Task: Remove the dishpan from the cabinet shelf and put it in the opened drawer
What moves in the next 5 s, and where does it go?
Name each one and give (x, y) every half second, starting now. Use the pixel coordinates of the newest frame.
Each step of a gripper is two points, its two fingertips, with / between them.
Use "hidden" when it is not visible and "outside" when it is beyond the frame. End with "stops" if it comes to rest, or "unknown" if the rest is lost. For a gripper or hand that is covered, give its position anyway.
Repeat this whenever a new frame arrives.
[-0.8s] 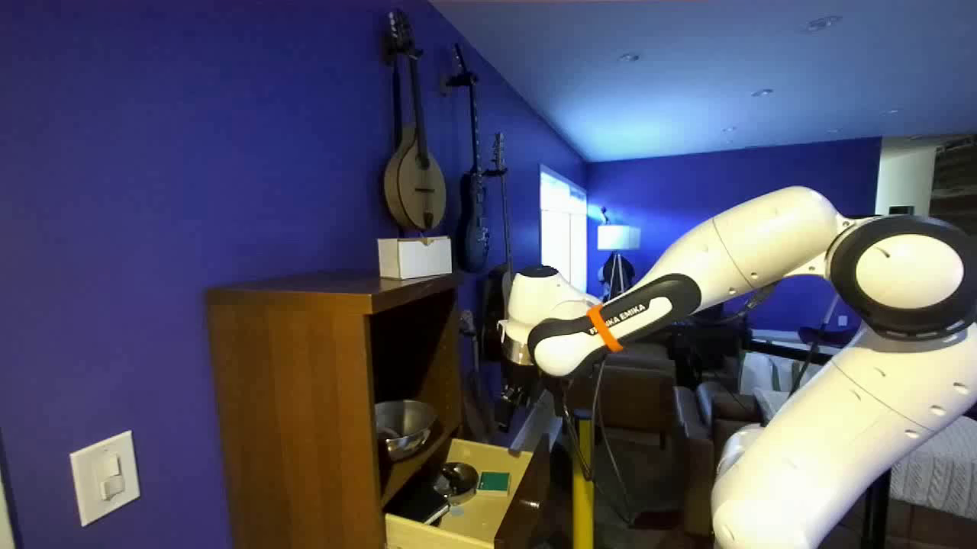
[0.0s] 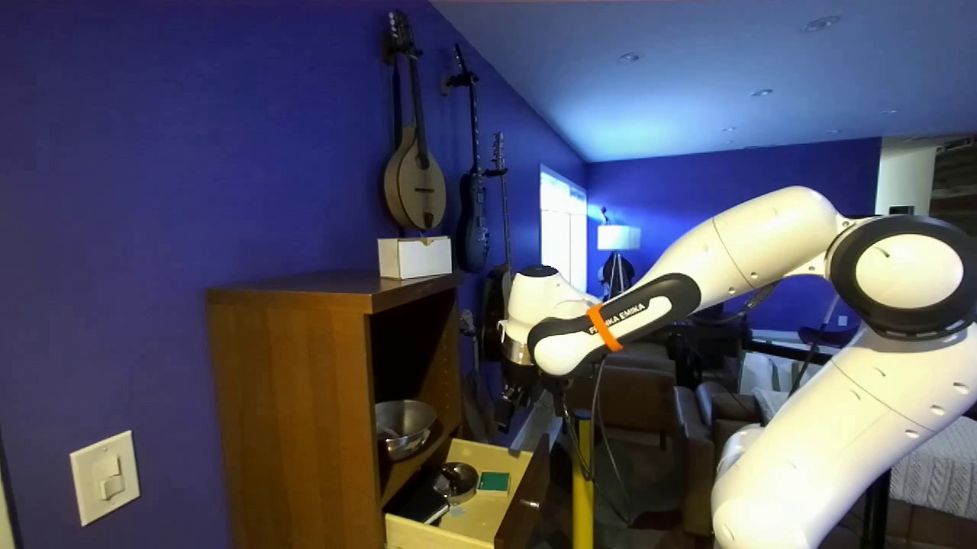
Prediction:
stainless steel dishpan: (398, 429) (398, 429) (398, 429) (398, 429) (398, 429) (398, 429) (398, 429) (402, 425) (431, 424) (462, 444) (473, 471)
gripper: (522, 404)/(505, 428) (497, 395)/(466, 409) (486, 412)/(448, 417) (481, 421)/(443, 416) (466, 426)/(430, 410) (438, 443)/(410, 430) (422, 443)/(413, 439) (427, 435)/(425, 434) (475, 426)/(473, 425) (504, 430)/(502, 430) (515, 453)/(513, 454)

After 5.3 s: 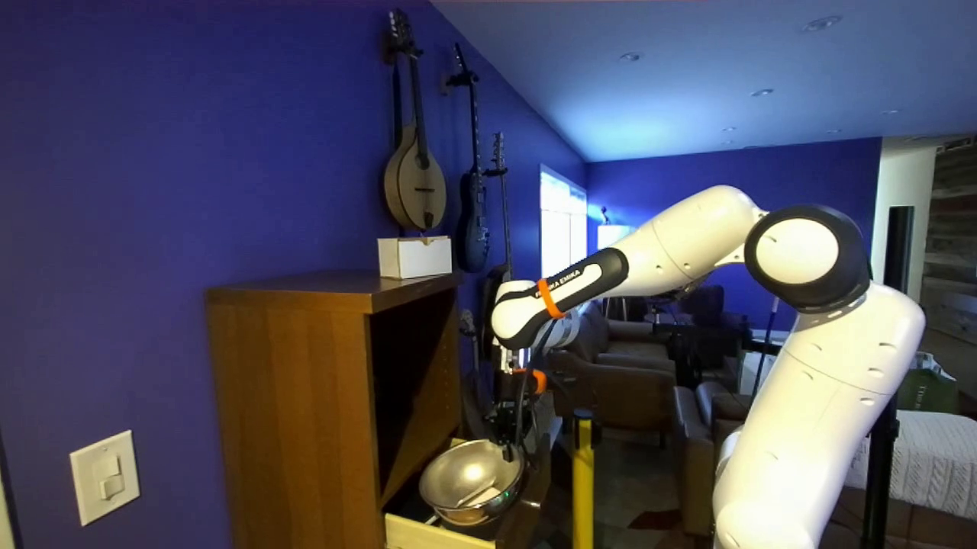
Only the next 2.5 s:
stainless steel dishpan: (472, 482) (459, 484) (449, 487) (455, 495) (467, 502) (469, 502)
gripper: (511, 459)/(509, 459) (506, 461)/(503, 462) (492, 460)/(489, 461) (498, 469)/(492, 471) (516, 456)/(495, 463) (524, 404)/(494, 407)

